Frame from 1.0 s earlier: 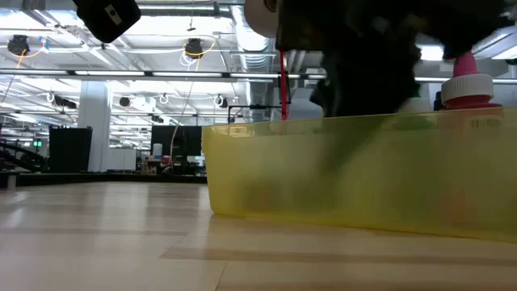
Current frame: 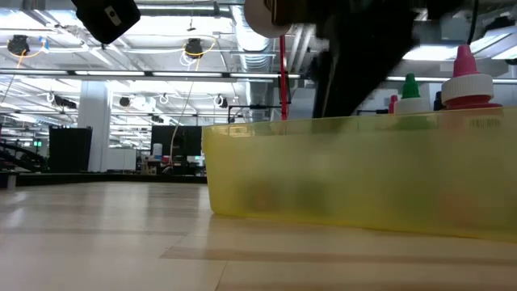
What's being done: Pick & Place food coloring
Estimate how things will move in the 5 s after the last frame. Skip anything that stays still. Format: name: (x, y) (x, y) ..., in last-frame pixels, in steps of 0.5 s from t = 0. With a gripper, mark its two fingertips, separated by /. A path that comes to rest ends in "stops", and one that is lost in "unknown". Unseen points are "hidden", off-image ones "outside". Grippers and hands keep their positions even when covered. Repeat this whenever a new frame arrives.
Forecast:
robot's left gripper: outside outside outside outside outside (140, 10)/outside (143, 39)/(135, 19) (142, 62)/(135, 45) (129, 121)/(121, 117) (130, 104)/(122, 97) (136, 77)/(134, 64)
robot's right gripper: (328, 143)/(317, 148) (370, 10)/(353, 23) (375, 75)/(372, 79) (375, 68)/(373, 73) (378, 83)/(377, 89) (377, 89)/(378, 95) (378, 95)/(379, 101) (378, 96)/(379, 101) (379, 89)/(380, 95) (395, 50)/(395, 58) (407, 54)/(409, 61)

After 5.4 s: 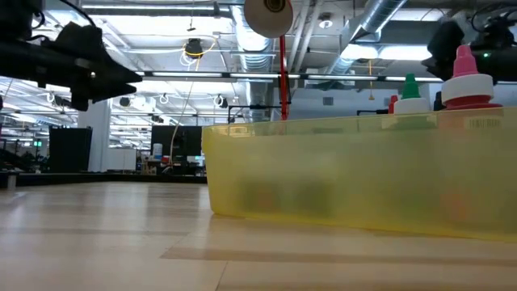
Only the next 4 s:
robot's right gripper: (420, 63)/(425, 68) (430, 66)/(436, 70) stops

